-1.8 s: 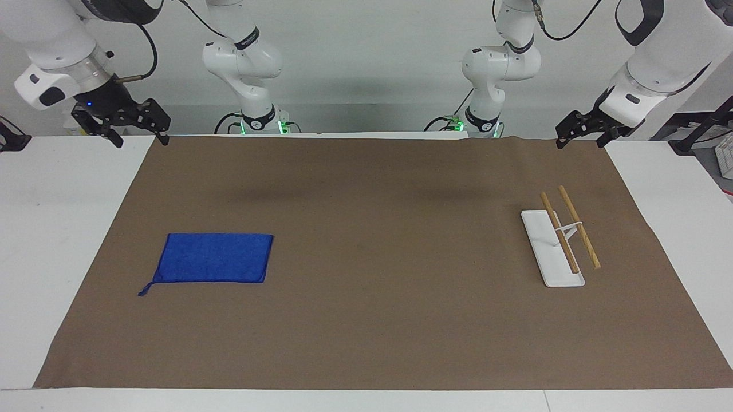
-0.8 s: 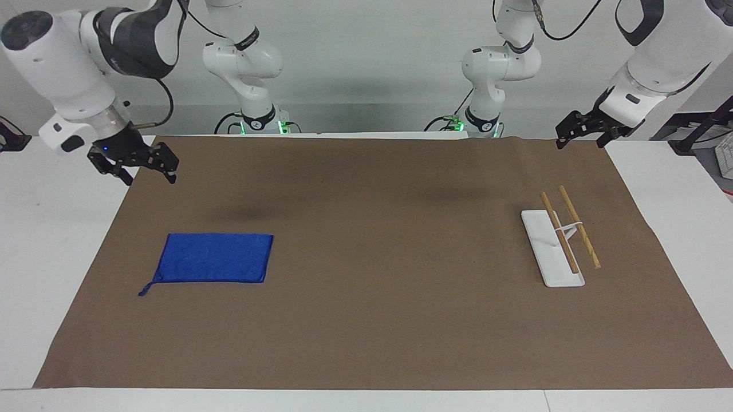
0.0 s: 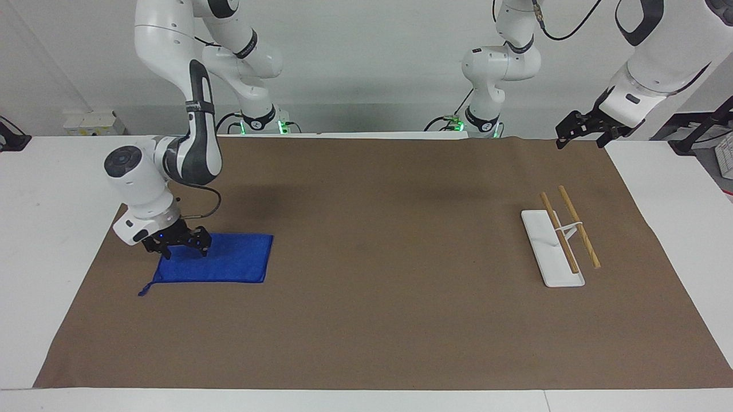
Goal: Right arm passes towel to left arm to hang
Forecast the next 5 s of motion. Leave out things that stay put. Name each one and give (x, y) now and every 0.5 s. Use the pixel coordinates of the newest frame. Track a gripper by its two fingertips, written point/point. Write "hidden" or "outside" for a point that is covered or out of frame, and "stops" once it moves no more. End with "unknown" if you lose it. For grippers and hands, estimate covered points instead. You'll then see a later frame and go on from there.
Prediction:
blue towel: (214, 259) (214, 259) (217, 257) (236, 252) (309, 228) (392, 211) (441, 198) (461, 191) (465, 189) stops
robot's left gripper: (561, 146)/(599, 144) (561, 146)/(599, 144) (561, 146)/(599, 144) (561, 146)/(599, 144) (561, 145)/(598, 143) (538, 169)/(554, 151) (519, 200)/(506, 173) (507, 203)/(488, 176) (497, 208)/(479, 183) (488, 202)/(485, 199) (487, 201)/(487, 200)
robot's right gripper: (170, 258)/(204, 255) (182, 263)/(213, 259) (196, 263)/(202, 262) (215, 251)/(217, 251) (294, 219)/(296, 219) (384, 208)/(385, 209) (444, 191)/(444, 192) (455, 187)/(455, 188) (460, 182)/(460, 183) stops

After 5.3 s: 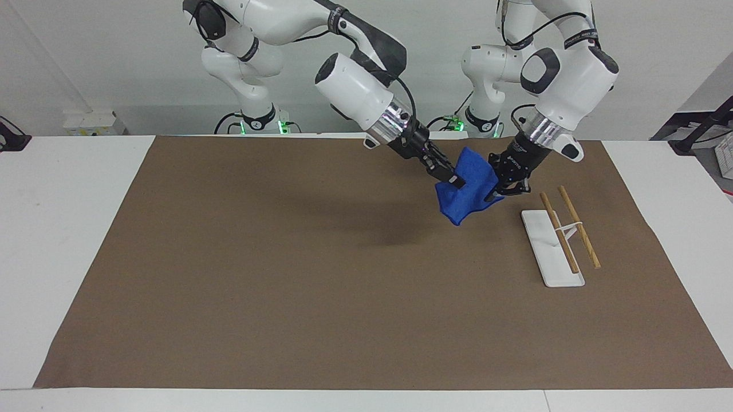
blue towel: (467, 188) (494, 223) (519, 219) (538, 220) (565, 228) (581, 235) (585, 235) (582, 235) (577, 238) (565, 241) (564, 241)
robot's left gripper: (489, 202)/(488, 201) (510, 208)/(510, 207) (537, 209)/(537, 209) (558, 211)/(559, 210) (591, 219)/(591, 218) (623, 223)/(622, 222) (630, 223)/(629, 222) (630, 219)/(630, 218) (631, 217)/(631, 215) (634, 216)/(635, 212) (616, 194)/(638, 183)
robot's right gripper: (459, 178)/(463, 187) (440, 184)/(455, 193) (363, 228)/(391, 225) (242, 219)/(275, 218) (179, 186)/(216, 189) (153, 169)/(192, 174) stops

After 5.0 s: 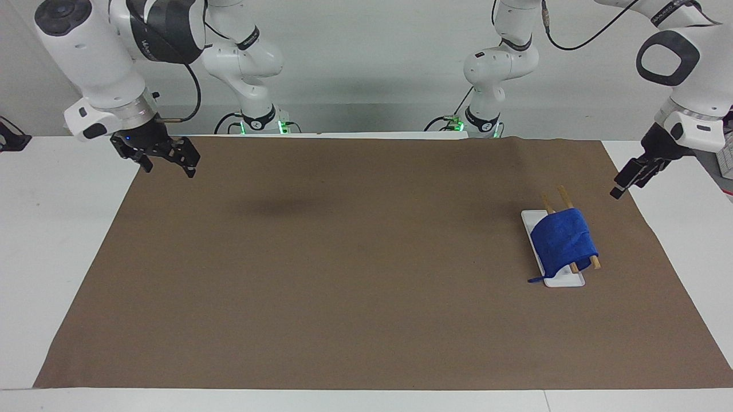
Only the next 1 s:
robot's left gripper: (616, 194)/(639, 184) (570, 151)/(605, 144) (553, 145)/(590, 142)

